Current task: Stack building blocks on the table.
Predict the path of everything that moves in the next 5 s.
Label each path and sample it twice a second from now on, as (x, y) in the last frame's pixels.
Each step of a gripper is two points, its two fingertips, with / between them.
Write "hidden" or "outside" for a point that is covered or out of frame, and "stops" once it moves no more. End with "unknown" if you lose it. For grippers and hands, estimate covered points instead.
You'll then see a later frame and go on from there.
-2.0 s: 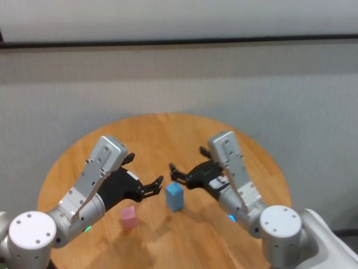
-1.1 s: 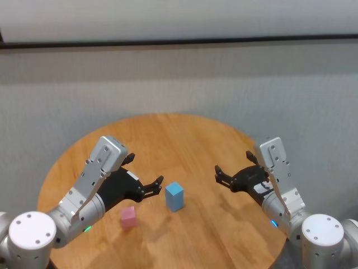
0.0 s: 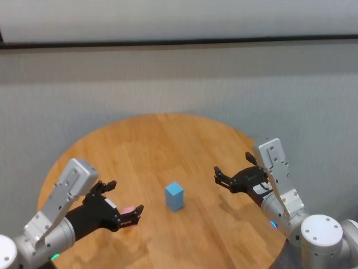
robot's left gripper: (116, 175)/(141, 198) (112, 184)/(136, 206) (118, 190)/(140, 212) (120, 190)/(141, 212) (119, 189)/(140, 212) (118, 194)/(139, 216) (118, 198)/(140, 220) (122, 200)/(143, 222) (123, 201)/(144, 223) (124, 201)/(144, 222) (126, 203)/(143, 219)

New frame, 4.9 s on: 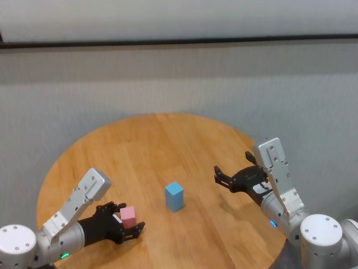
pink block: (129, 217) (130, 218) (130, 219) (128, 217) (135, 202) (157, 172) (171, 173) (174, 173) (175, 175) (175, 178) (176, 180)
robot's left gripper: (126, 202)/(143, 220) (128, 204)/(140, 217) (128, 206)/(139, 217) (126, 204)/(137, 215) (130, 187)/(142, 199) (153, 162)/(165, 175) (169, 158)/(180, 171) (172, 159)/(183, 172) (174, 162)/(184, 175) (175, 164)/(186, 177) (176, 166)/(186, 179)

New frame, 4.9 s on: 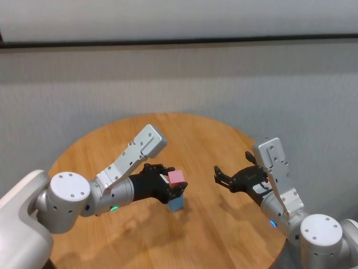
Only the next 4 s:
robot's left gripper: (176, 166)/(186, 179) (175, 168)/(186, 180) (174, 166)/(185, 180) (170, 157)/(188, 176) (160, 143)/(182, 166) (134, 139)/(158, 161) (117, 143)/(141, 165) stops

